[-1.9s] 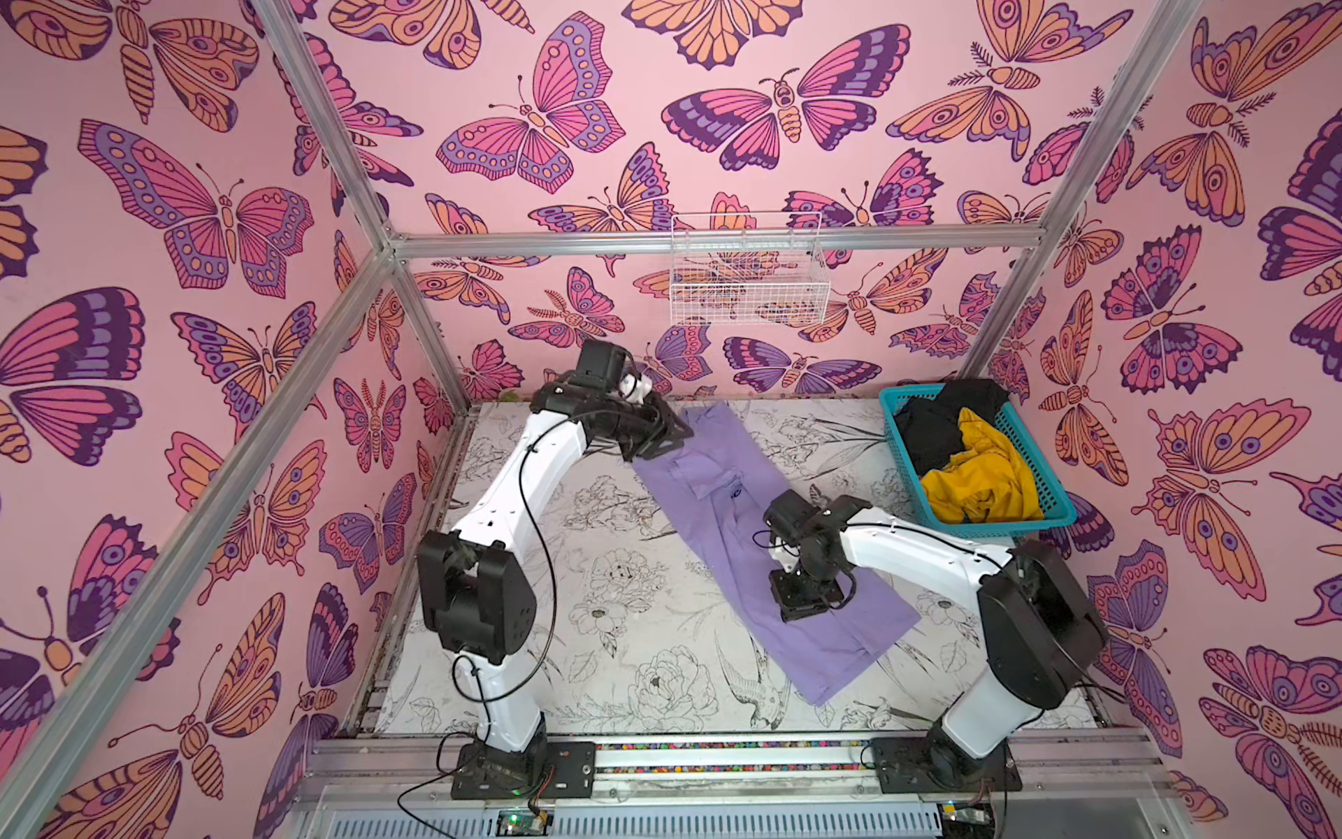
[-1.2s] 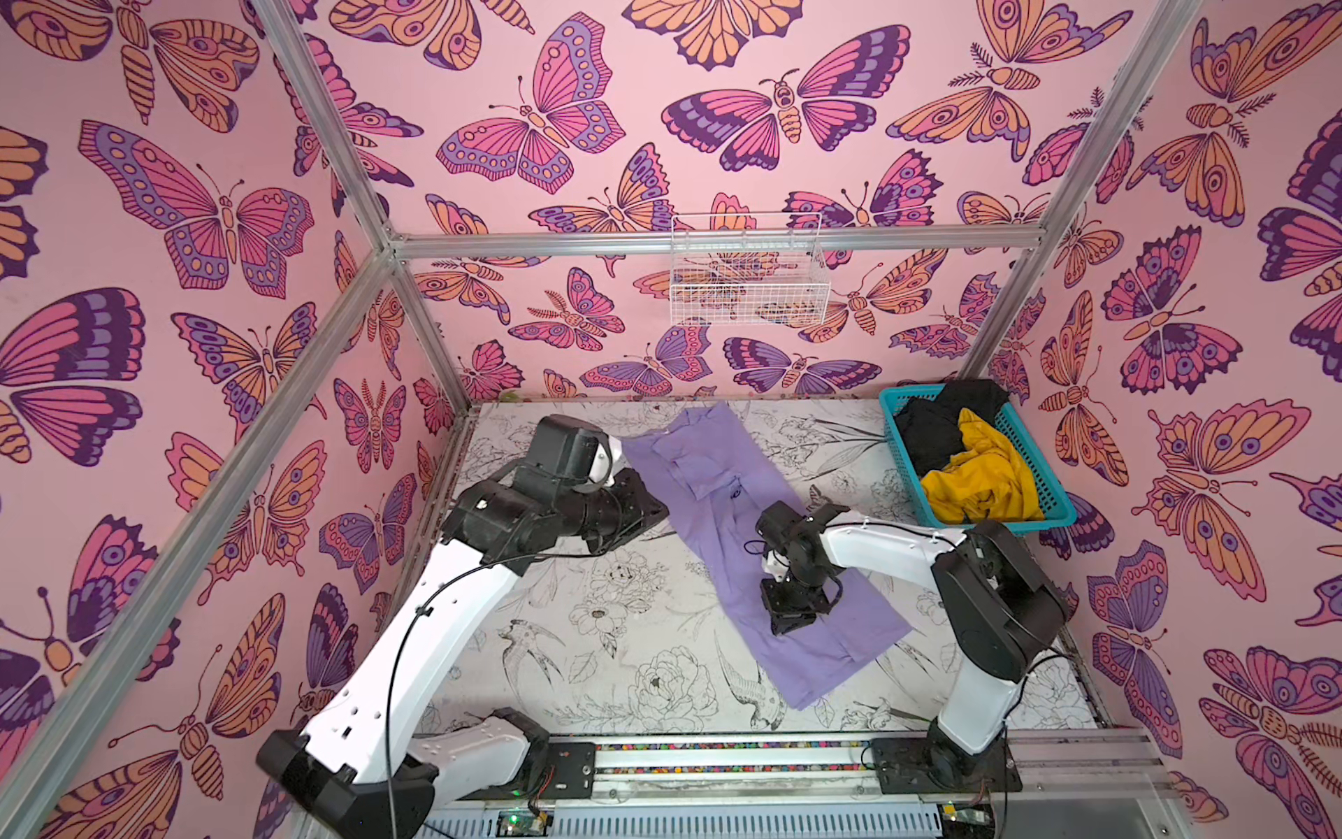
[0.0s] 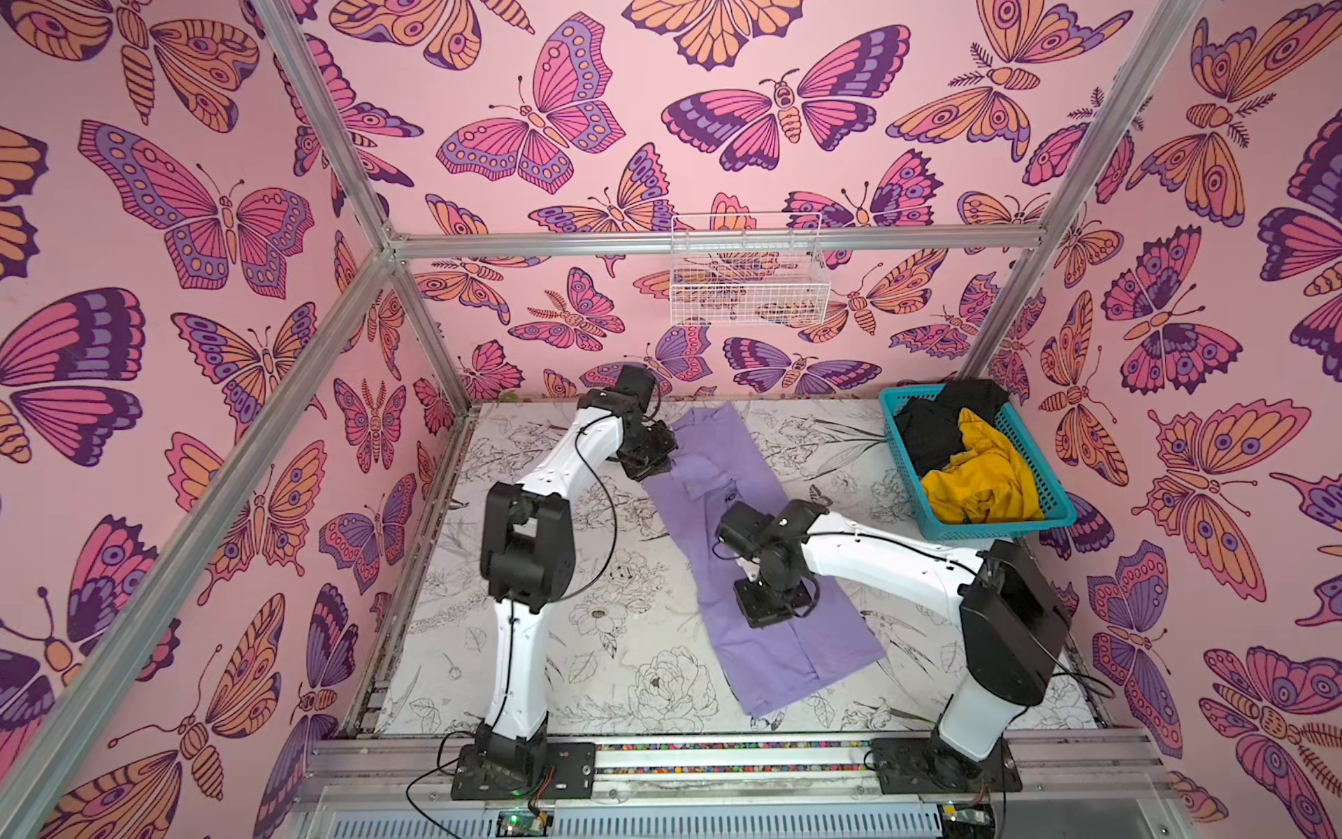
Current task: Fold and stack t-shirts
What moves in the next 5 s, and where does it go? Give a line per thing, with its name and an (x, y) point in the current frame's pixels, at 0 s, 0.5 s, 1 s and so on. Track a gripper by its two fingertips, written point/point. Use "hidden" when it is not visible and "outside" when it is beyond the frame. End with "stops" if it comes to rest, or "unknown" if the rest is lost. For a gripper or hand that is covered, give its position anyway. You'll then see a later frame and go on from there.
purple t-shirt: (749, 562) (749, 562) (749, 562) (749, 562) (748, 563) (733, 569) (719, 575) (709, 579) stops
robot's left gripper: (672, 467)/(673, 467) (679, 461)/(679, 461) (672, 474)/(672, 474) (671, 470)/(672, 470) (670, 472)/(670, 471) (665, 480)/(665, 480) (669, 475)/(669, 475) (667, 449)/(670, 446) (661, 450)/(662, 450) (639, 603)/(640, 603) (637, 590)/(637, 590)
robot's right gripper: (759, 624)/(762, 623) (784, 652)/(786, 651) (776, 652)/(778, 651) (744, 672)/(750, 673) (759, 616)/(792, 612) (768, 636)/(817, 624) (724, 673)/(775, 672) (675, 666)/(721, 671) (710, 634)/(745, 625) (700, 611)/(717, 605) (701, 612)/(718, 608)

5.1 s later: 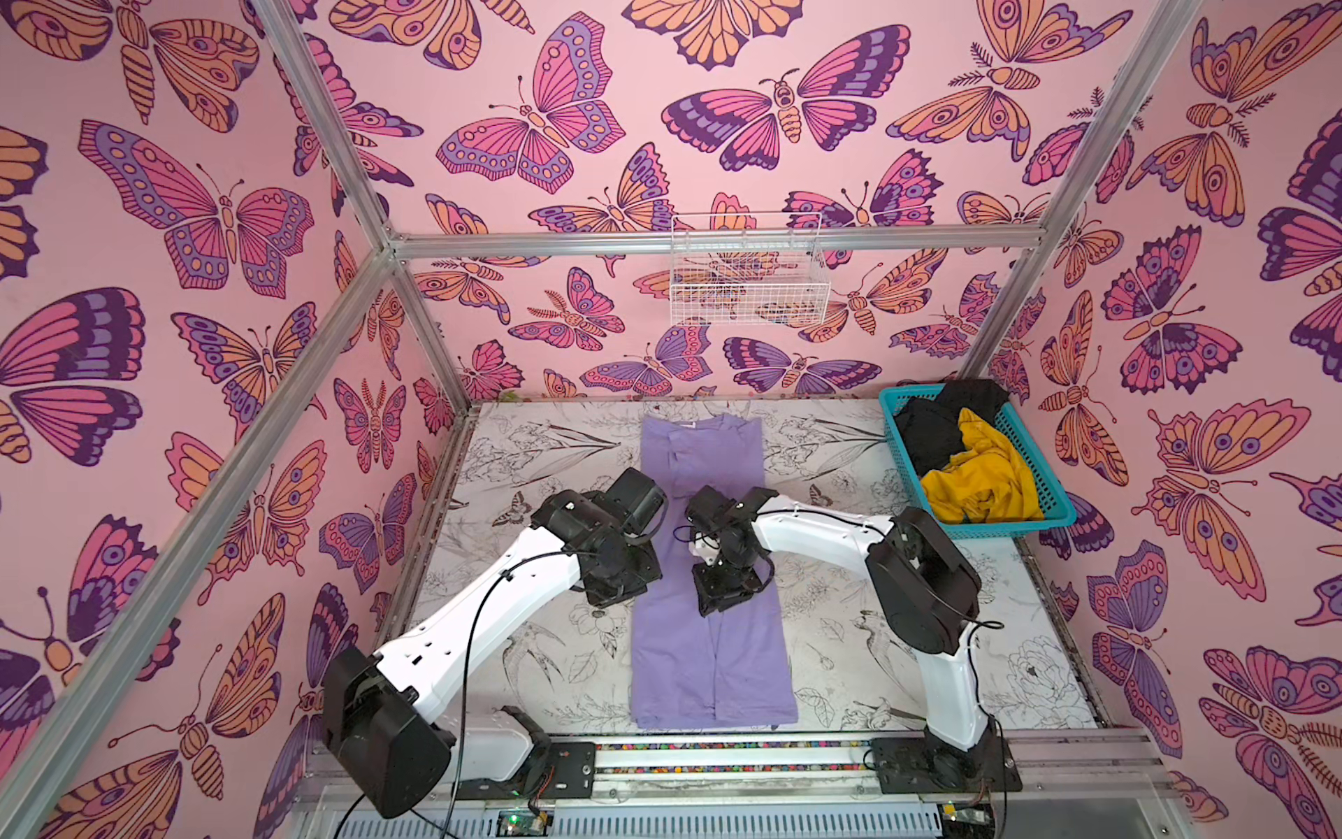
robot's left gripper: (637, 588)/(638, 588) (638, 590)/(638, 590) (636, 591)/(637, 591) (642, 587)/(643, 587) (643, 590)/(644, 589) (665, 637)/(666, 636) (686, 653)/(686, 653) (705, 688)/(706, 687) (716, 668)/(716, 668) (670, 598)/(671, 598) (667, 642)/(668, 642)
robot's right gripper: (701, 613)/(718, 609) (692, 622)/(708, 620) (701, 622)/(702, 622) (717, 625)/(718, 625) (717, 635)/(725, 633) (707, 499)/(708, 499) (720, 505)/(722, 505) (719, 482)/(722, 482) (717, 502)/(721, 503) (718, 513)/(726, 513) (782, 571)/(792, 569)

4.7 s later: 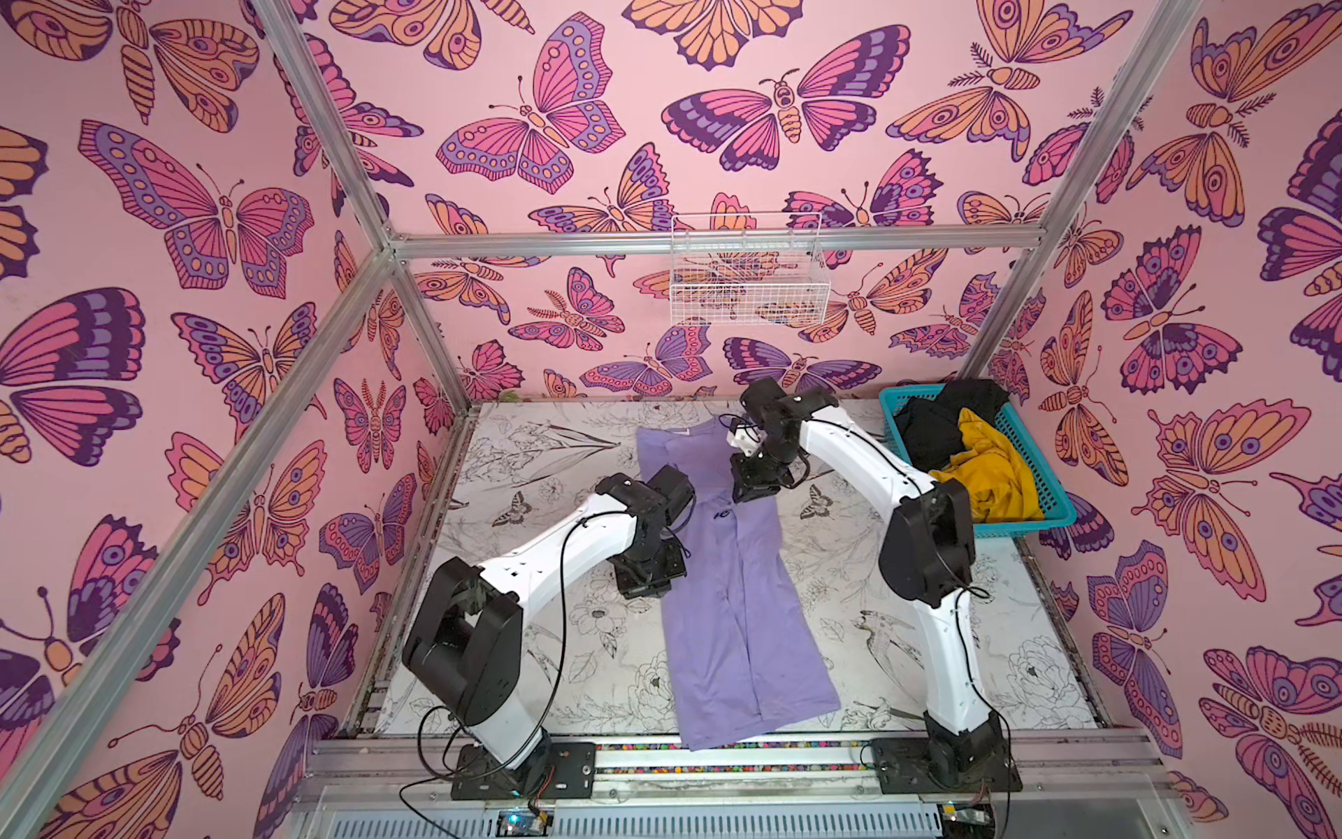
robot's left gripper: (661, 595)/(662, 595) (679, 640)/(680, 640) (685, 702)/(685, 702) (669, 740)/(670, 740) (672, 729)/(713, 721) (668, 744)/(701, 735) (695, 730)/(696, 730) (695, 718)/(696, 717) (688, 718)/(689, 718) (686, 716)/(687, 716) (685, 707)/(686, 707)
robot's right gripper: (733, 500)/(741, 500) (802, 618)/(812, 616) (822, 688)/(853, 682) (828, 690)/(860, 685) (816, 677)/(847, 671) (818, 674)/(850, 667) (821, 675)/(852, 669) (824, 709)/(854, 705) (812, 707)/(840, 703) (815, 709)/(843, 705) (821, 708)/(829, 708)

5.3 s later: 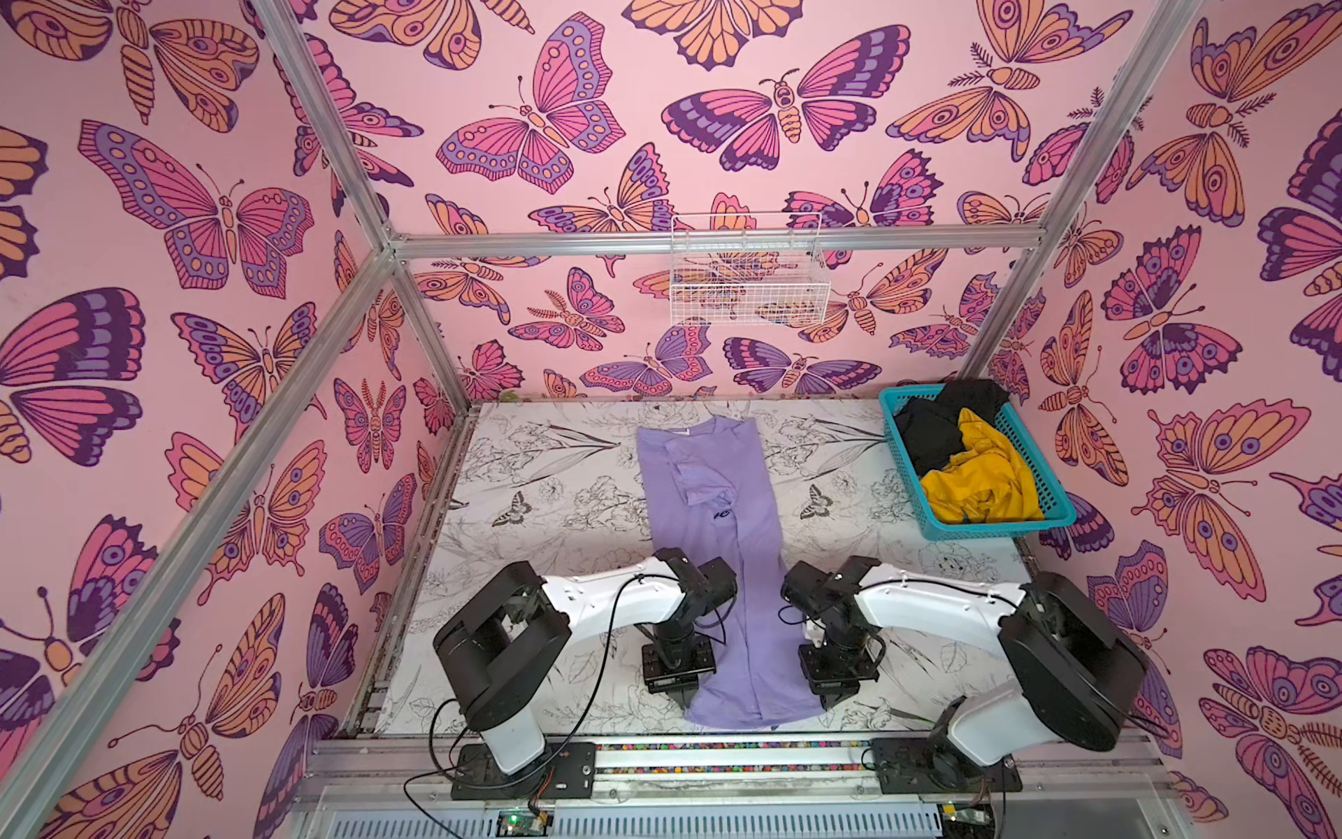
purple t-shirt: (728, 577) (730, 587) (728, 600) (722, 573) (725, 552) (722, 544) stops
robot's left gripper: (684, 706)/(686, 706) (683, 718)/(684, 718) (665, 747)/(666, 747) (677, 676)/(678, 676) (675, 590)/(676, 589) (680, 570)/(681, 570) (670, 559)/(671, 559) (672, 523)/(681, 521) (667, 510)/(674, 508) (658, 565)/(670, 561) (683, 553)/(692, 551)
robot's right gripper: (826, 706)/(828, 706) (830, 723)/(832, 723) (828, 739)/(831, 739) (809, 679)/(812, 679) (812, 613)/(814, 613) (780, 553)/(782, 553) (780, 535)/(782, 535) (771, 526)/(780, 524) (777, 508)/(785, 506) (786, 537)/(797, 535) (786, 545)/(797, 544)

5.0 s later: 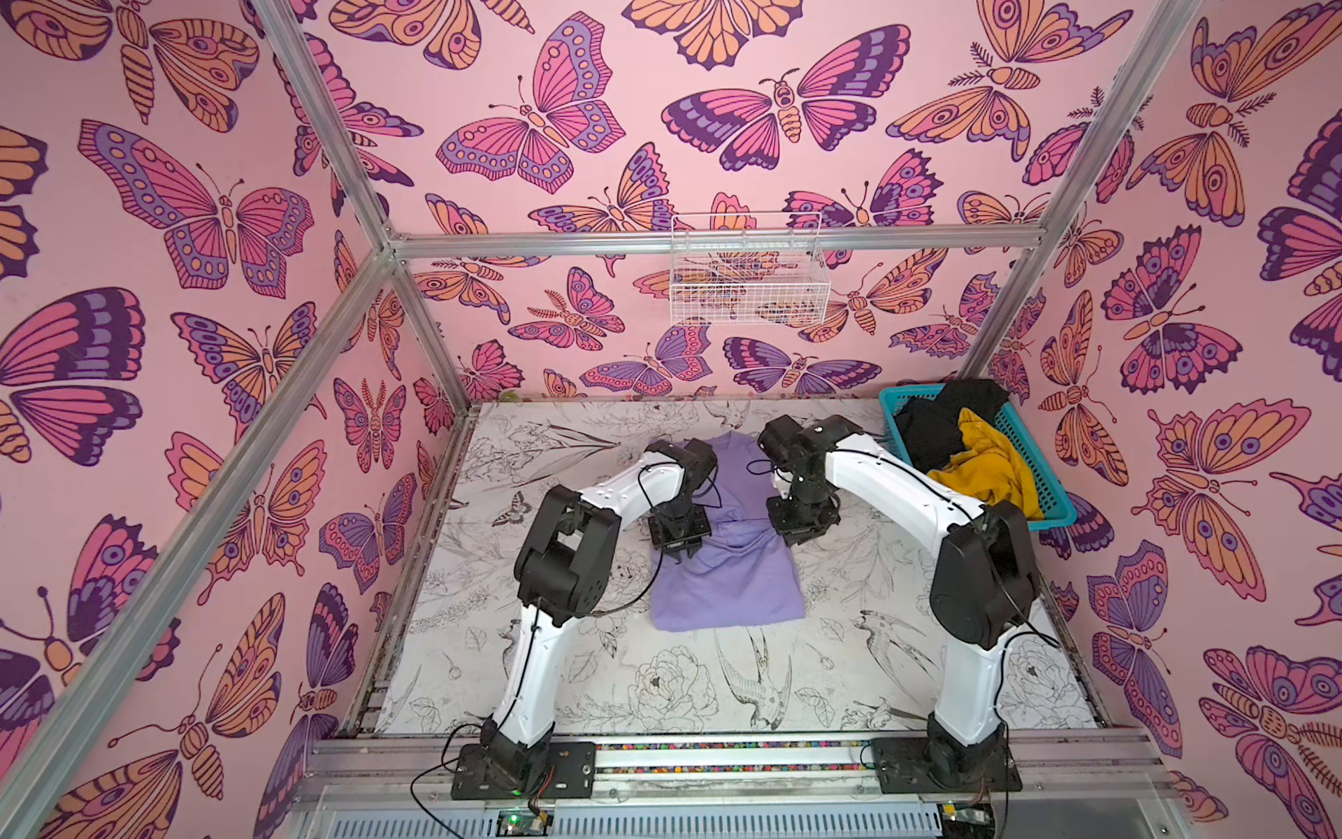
robot's left gripper: (682, 559)/(691, 556) (657, 483)/(666, 481) (631, 492)/(642, 487) (631, 524)/(643, 518) (656, 539)/(668, 534) (660, 546)/(672, 542) (659, 549)/(671, 545) (659, 552)/(671, 548) stops
robot's right gripper: (786, 545)/(797, 543) (781, 556)/(792, 555) (726, 536)/(735, 536) (738, 496)/(747, 494) (775, 554)/(785, 551) (771, 515)/(782, 514) (775, 520)/(784, 519) (768, 516)/(780, 516) (770, 518)/(771, 518) (782, 501)/(783, 501) (786, 517)/(789, 517)

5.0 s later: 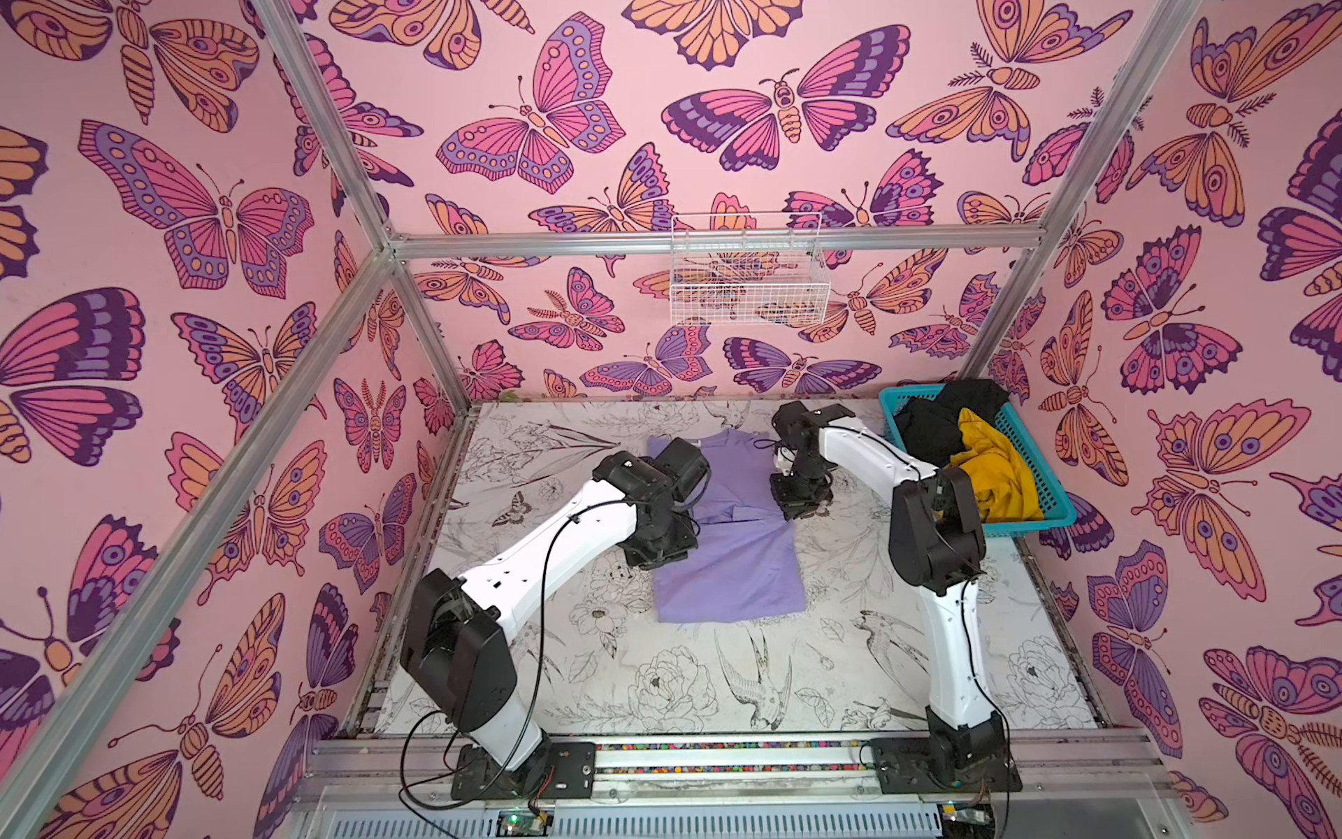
robot's left gripper: (663, 561)/(675, 557) (646, 547)/(653, 544) (655, 536)/(664, 531) (652, 535)/(661, 531) (652, 539)/(659, 536) (652, 536)/(653, 536) (657, 516)/(658, 516) (650, 520)/(667, 518) (634, 535)/(661, 529) (656, 623)/(683, 616) (649, 619)/(673, 615)
robot's right gripper: (785, 517)/(791, 517) (777, 502)/(806, 500) (787, 489)/(818, 485) (789, 494)/(820, 489) (790, 495)/(821, 490) (790, 495)/(821, 491) (787, 498)/(818, 493) (788, 508)/(819, 503) (788, 563)/(819, 559) (786, 611)/(817, 609) (784, 607)/(814, 605)

